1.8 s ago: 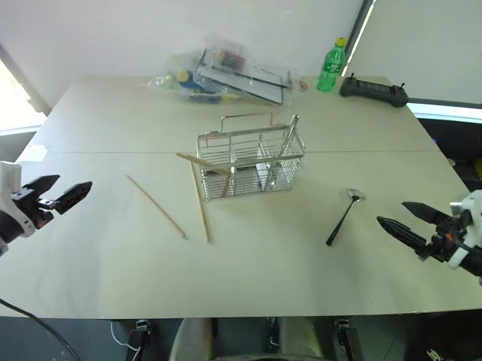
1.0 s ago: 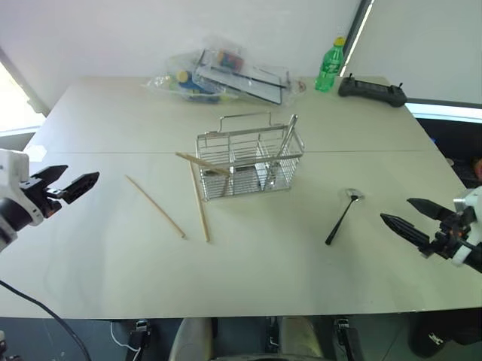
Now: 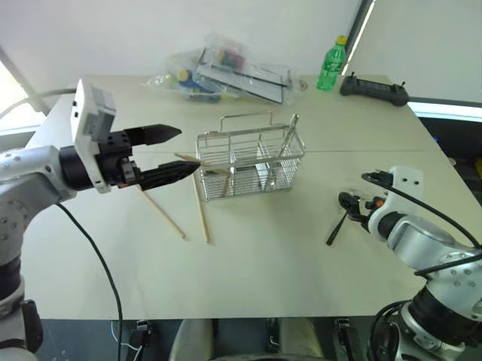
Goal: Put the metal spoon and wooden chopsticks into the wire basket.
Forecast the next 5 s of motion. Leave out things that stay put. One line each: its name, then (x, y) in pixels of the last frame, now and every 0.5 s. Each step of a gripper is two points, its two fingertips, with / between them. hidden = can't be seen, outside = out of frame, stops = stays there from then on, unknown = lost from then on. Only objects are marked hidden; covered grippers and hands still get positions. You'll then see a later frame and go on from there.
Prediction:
metal spoon: (344, 215) (343, 214) (341, 213) (341, 212) (370, 157) (341, 80) (290, 87) (269, 136) (267, 147) (267, 147) (273, 147)
left gripper: (182, 132)/(201, 164) (191, 134)/(208, 170) (199, 137)/(216, 176) (203, 140)/(218, 182) (204, 141)/(217, 185) (201, 136)/(214, 178) (197, 132)/(211, 175) (192, 123)/(208, 165) (162, 84)/(188, 115) (113, 71)/(129, 74) (113, 150)/(139, 154)
right gripper: (340, 196)/(366, 195) (335, 196)/(362, 195) (330, 196)/(358, 195) (335, 204)/(351, 203) (367, 156)/(374, 156) (336, 82)/(343, 80) (285, 88)/(292, 86) (273, 99)/(302, 94) (318, 88)/(353, 61) (317, 170)/(328, 129) (299, 170)/(313, 132)

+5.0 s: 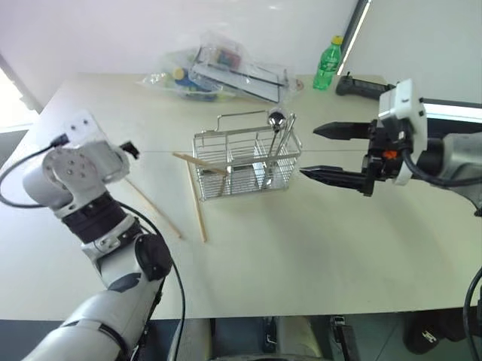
wooden chopstick: (155, 207) (164, 197) (169, 193) (170, 195) (181, 151) (199, 78) (210, 66) (216, 105) (221, 137) stops
left gripper: (113, 150)/(139, 154) (122, 163)/(146, 160) (128, 171)/(148, 163) (136, 170)/(147, 166) (158, 118)/(163, 116) (185, 34)/(191, 33) (189, 0)/(199, 0) (166, 0)/(187, 0) (145, 30)/(174, 31) (155, 135)/(182, 133) (180, 157)/(207, 151)
right gripper: (299, 170)/(313, 132) (302, 164)/(320, 128) (304, 153)/(326, 120) (303, 146)/(327, 114) (302, 152)/(326, 122) (301, 164)/(326, 136) (302, 164)/(328, 138) (302, 162)/(329, 137) (304, 163)/(330, 137) (308, 178)/(332, 149) (311, 184)/(336, 154)

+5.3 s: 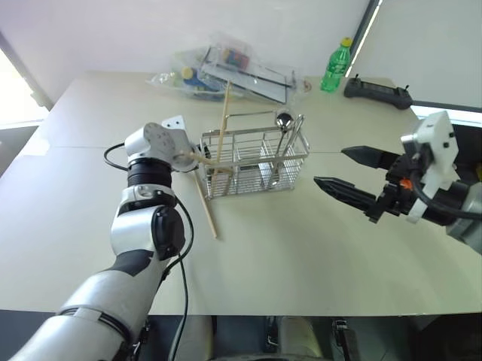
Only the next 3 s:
wooden chopstick: (203, 198) (193, 196) (161, 148) (149, 24) (201, 40) (216, 92) (214, 126)
left gripper: (182, 160)/(209, 154) (180, 160)/(186, 159) (141, 115)/(147, 114) (119, 0)/(125, 0) (191, 0)/(197, 0) (208, 0)/(222, 0) (197, 0)/(224, 0)

